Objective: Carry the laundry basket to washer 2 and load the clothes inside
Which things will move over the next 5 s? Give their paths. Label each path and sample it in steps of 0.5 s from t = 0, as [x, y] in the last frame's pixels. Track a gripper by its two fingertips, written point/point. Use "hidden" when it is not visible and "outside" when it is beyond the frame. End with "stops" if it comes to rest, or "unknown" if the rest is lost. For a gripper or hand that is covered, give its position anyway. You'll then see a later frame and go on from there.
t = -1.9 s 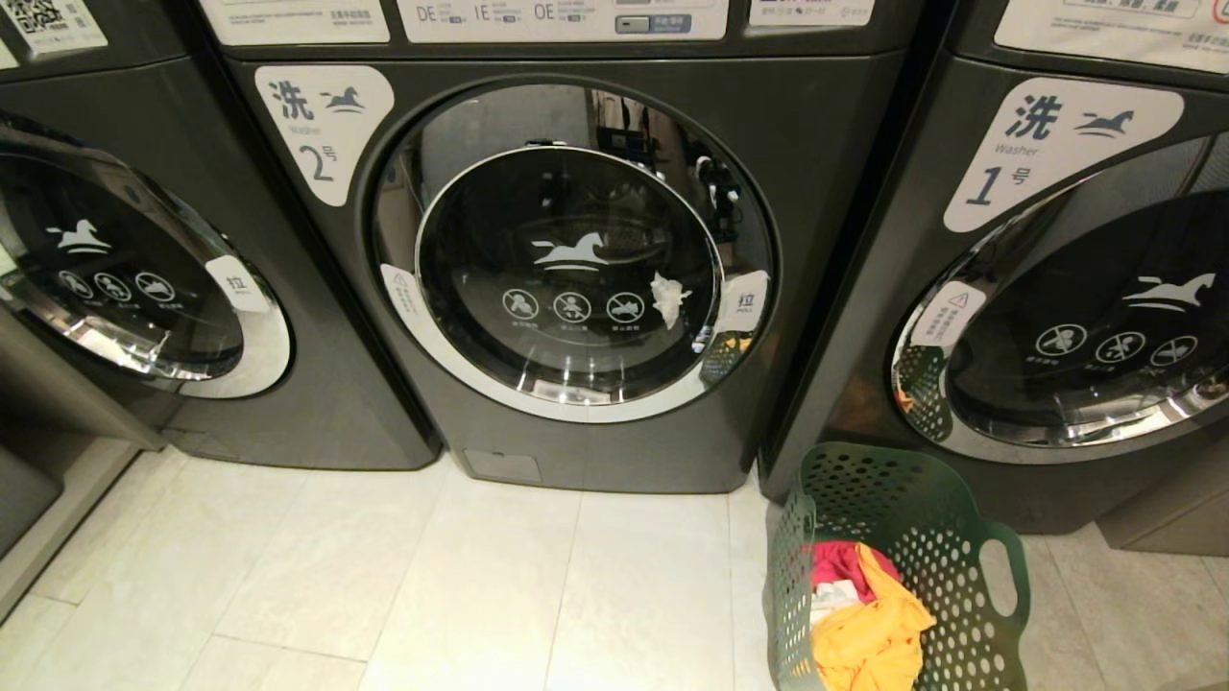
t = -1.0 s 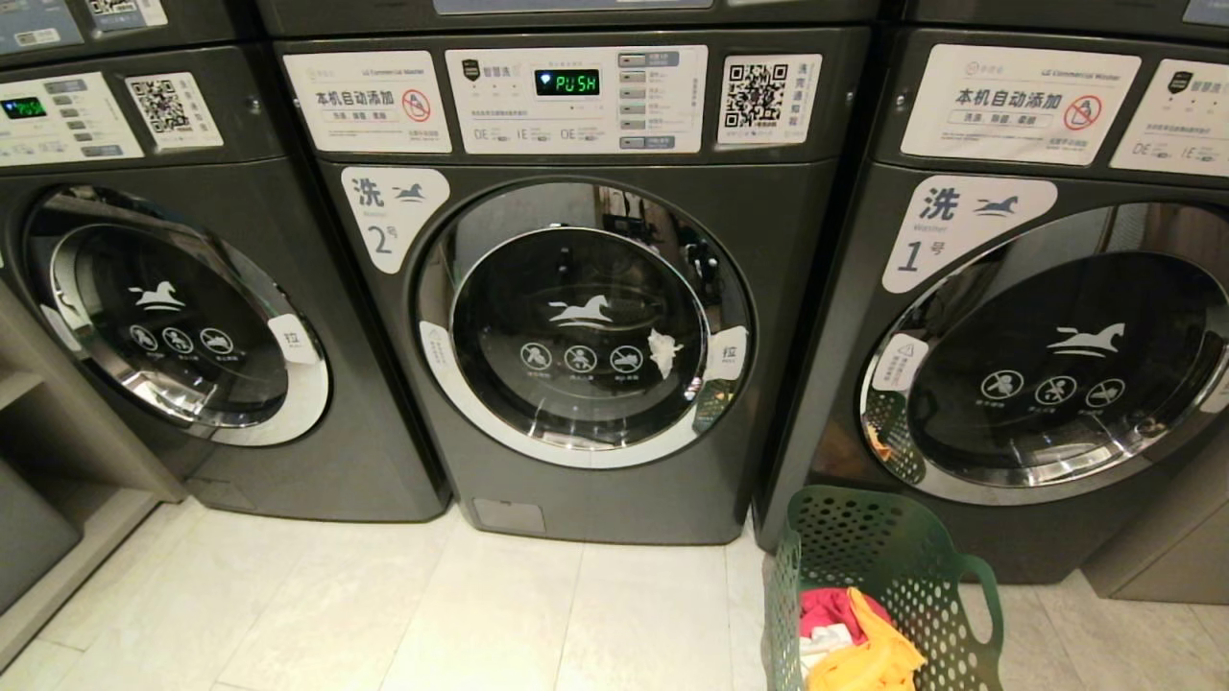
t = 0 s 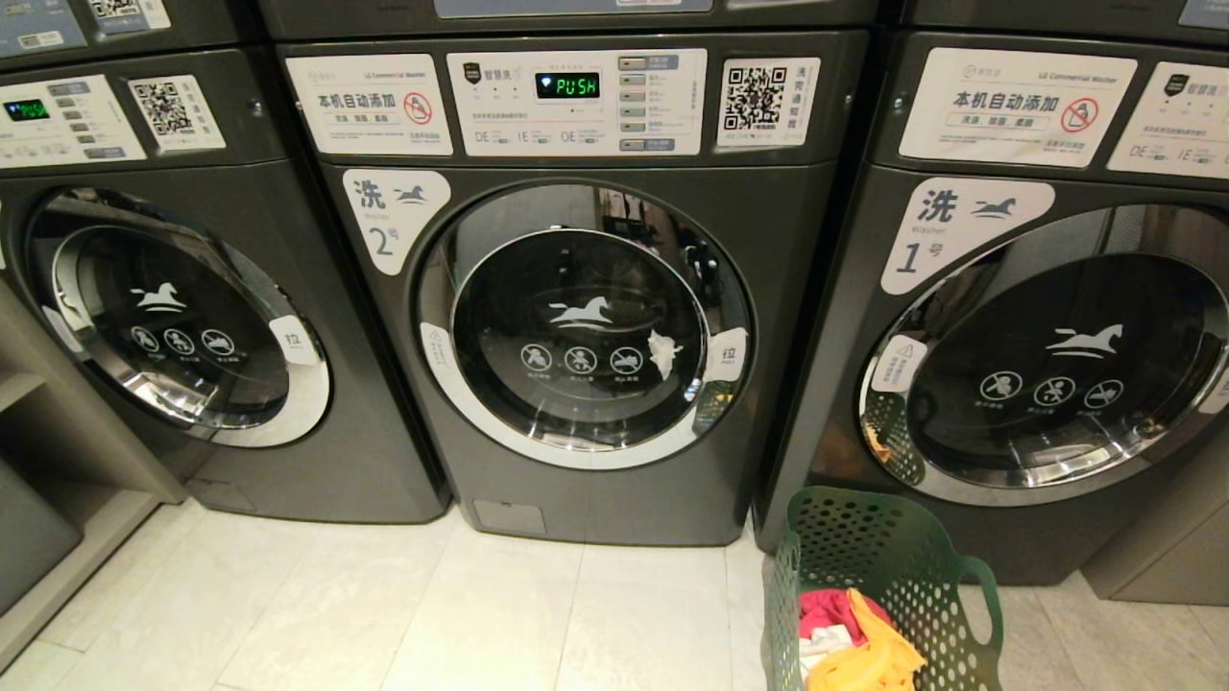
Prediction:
round glass washer door: [582, 324] [582, 324] [557, 324] [502, 326] [440, 325] [420, 323] [330, 343] [270, 362] [215, 381] [161, 400] [157, 401]

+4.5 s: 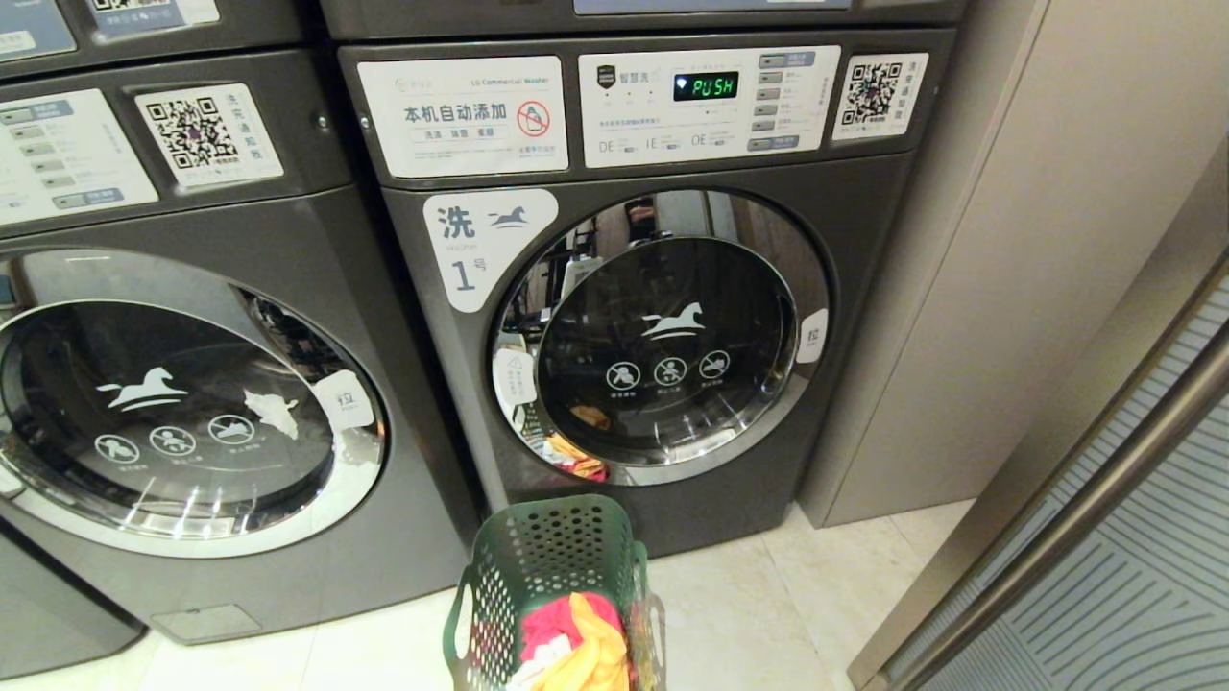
robot's left gripper: outside outside outside [156, 380]/[215, 360] [190, 457]/[224, 474] [263, 437]/[290, 485] [271, 439]/[302, 481] [277, 436]/[311, 465] [296, 426]/[329, 452] [312, 417]/[343, 440] [325, 409]/[356, 432]

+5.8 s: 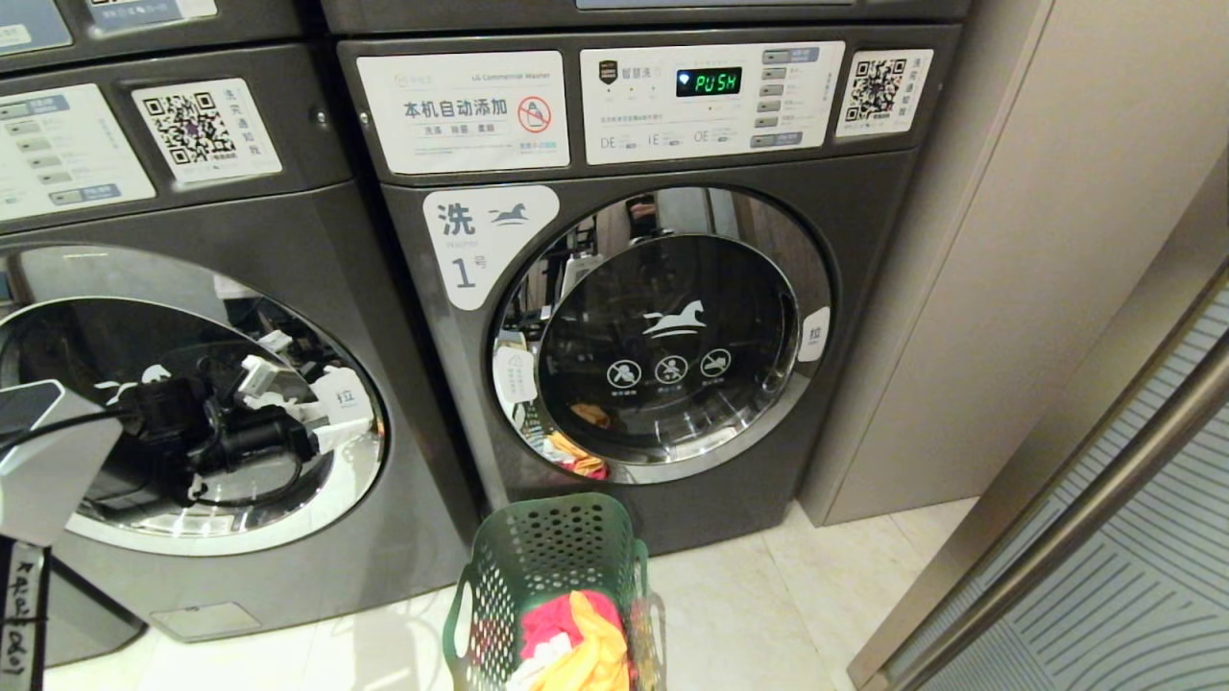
round glass washer door: [157, 401] [157, 401] [157, 401] [157, 401] [154, 404] [151, 407] [144, 412] [137, 416] [125, 429] [84, 491] [42, 553]
robot's left gripper: [340, 404]/[370, 425] [346, 393]/[376, 414] [353, 392]/[382, 416] [360, 395]/[384, 427] [368, 401]/[384, 439] [376, 415]/[382, 458] [364, 412]/[372, 454] [274, 406]/[288, 448] [138, 406]/[161, 447] outside outside

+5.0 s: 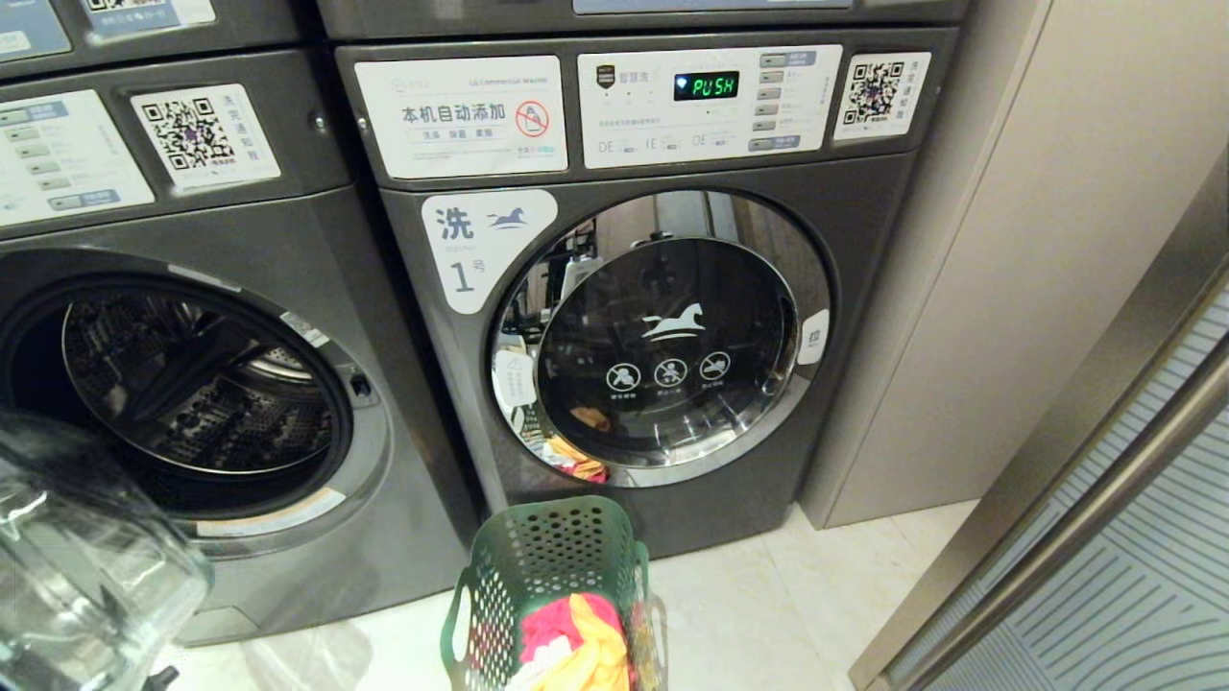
round glass washer door: [42, 553] [11, 582] [1, 596] [1, 596] [4, 589] [9, 583] [2, 598] [0, 608] stops
robot's left gripper: outside outside outside outside/[41, 392] outside outside outside outside outside outside outside

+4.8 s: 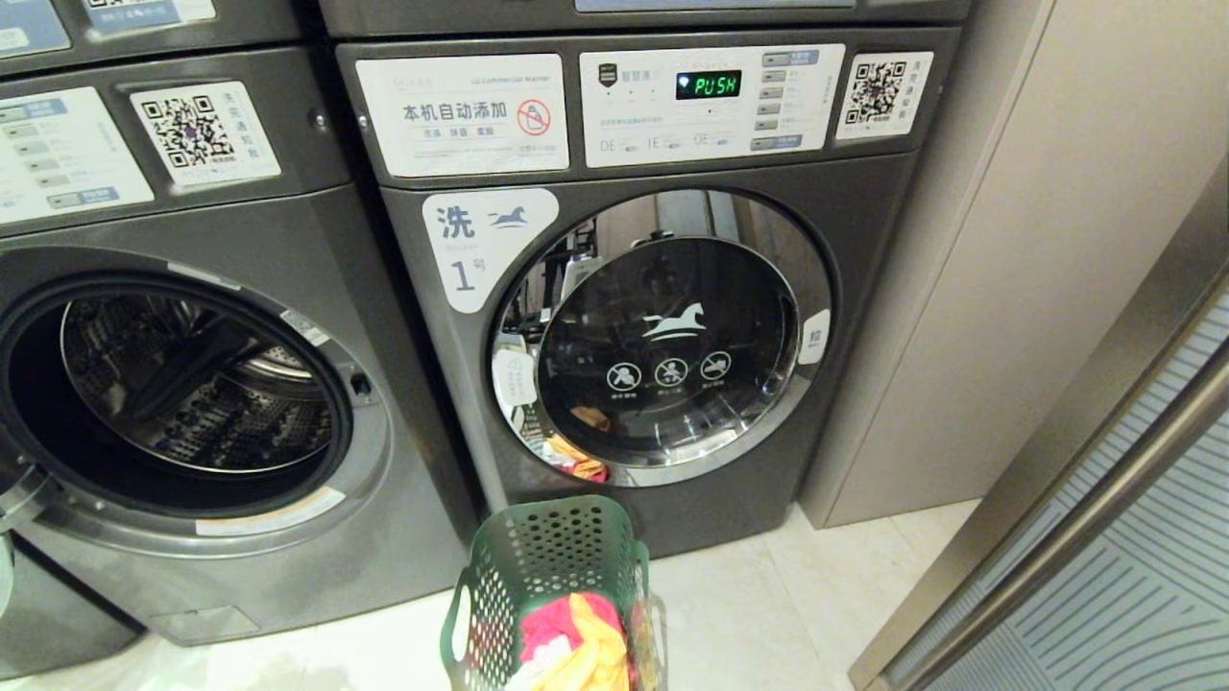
robot's left gripper: outside [89, 601]/[95, 600] outside outside outside stops

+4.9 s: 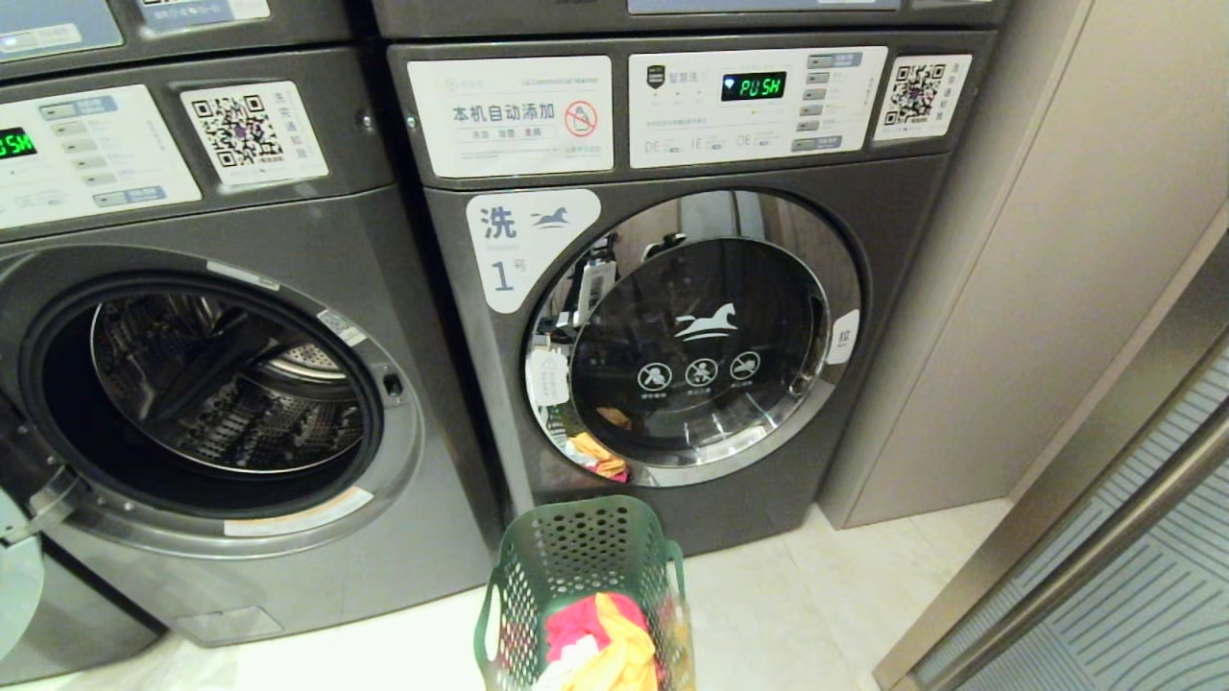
round glass washer door: [0, 605] [0, 600] [0, 596] [19, 588] [38, 582] [48, 576] [169, 489] [177, 484] [181, 482] [176, 480] [156, 473]

